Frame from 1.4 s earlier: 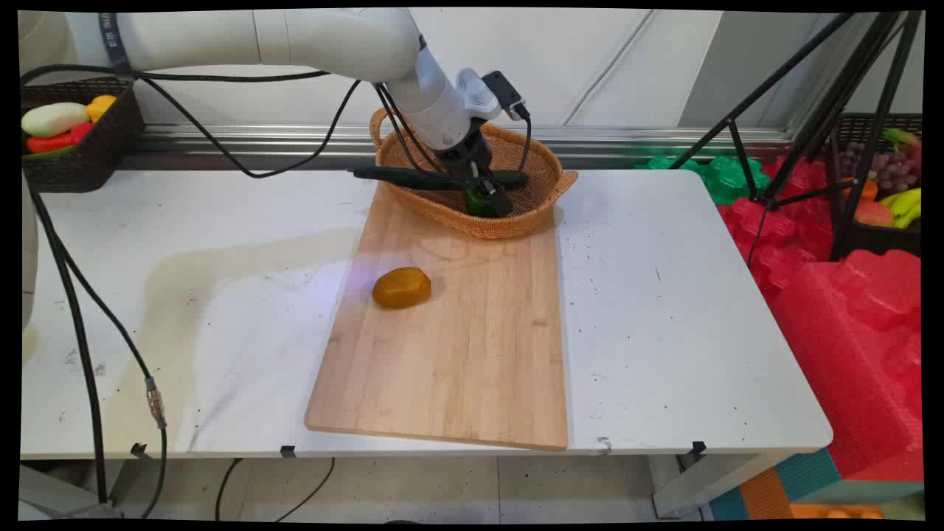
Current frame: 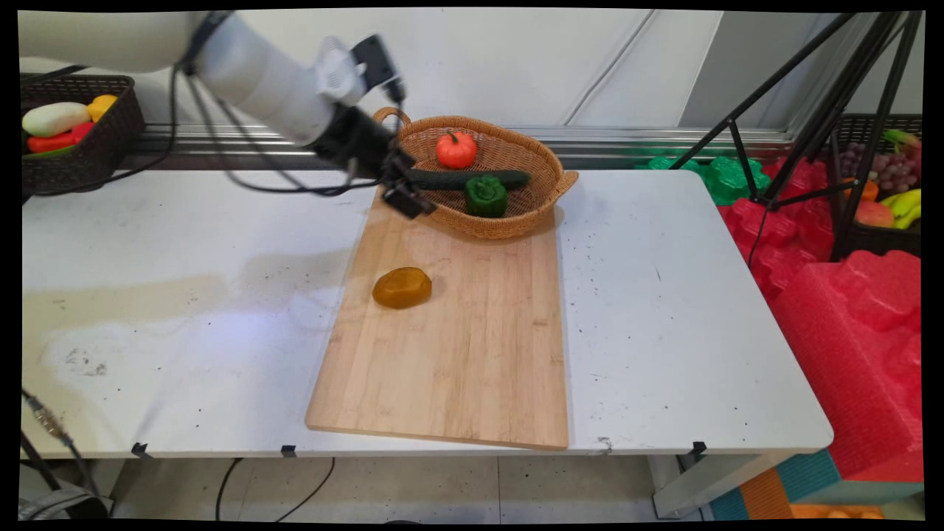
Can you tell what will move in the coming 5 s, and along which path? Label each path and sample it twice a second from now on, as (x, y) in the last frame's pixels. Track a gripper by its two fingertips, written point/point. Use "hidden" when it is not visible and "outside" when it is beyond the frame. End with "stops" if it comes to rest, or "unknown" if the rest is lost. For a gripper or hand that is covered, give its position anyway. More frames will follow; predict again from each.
brown potato: (401, 288) (401, 288) (401, 288) (401, 288) (401, 288) (401, 287) (402, 279) (408, 224) (424, 127) (428, 81) (427, 99)
black robot gripper: (434, 209)/(413, 162) (400, 240)/(383, 191) (366, 270)/(354, 220) (384, 285)/(372, 236) (409, 305)/(398, 255) (417, 308)/(406, 263) (415, 295)/(409, 267) (421, 241)/(411, 211) (436, 147)/(424, 118) (444, 99)/(432, 72) (442, 114)/(433, 88)

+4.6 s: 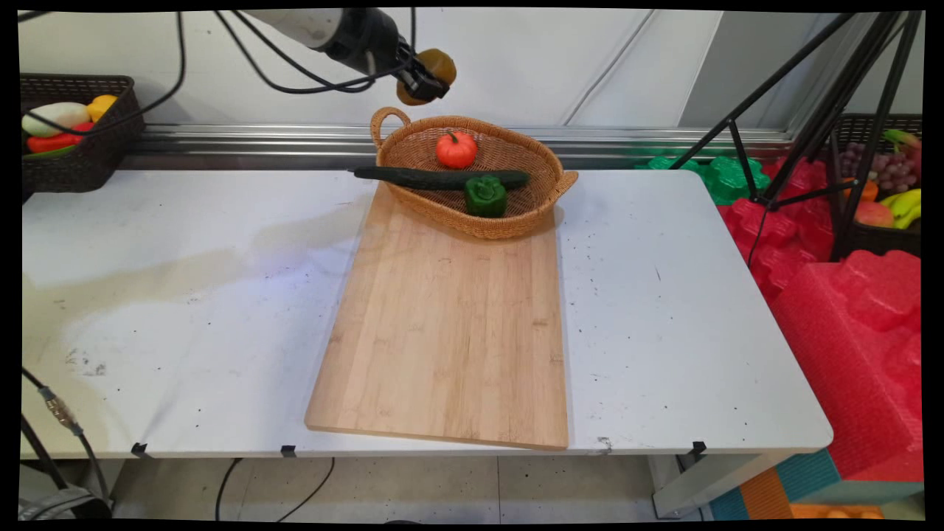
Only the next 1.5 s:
brown potato: (429, 72) (426, 105) (422, 132) (420, 145)
black robot gripper: (445, 90)/(434, 63) (441, 120)/(433, 94) (436, 145)/(430, 121) (434, 158)/(428, 134)

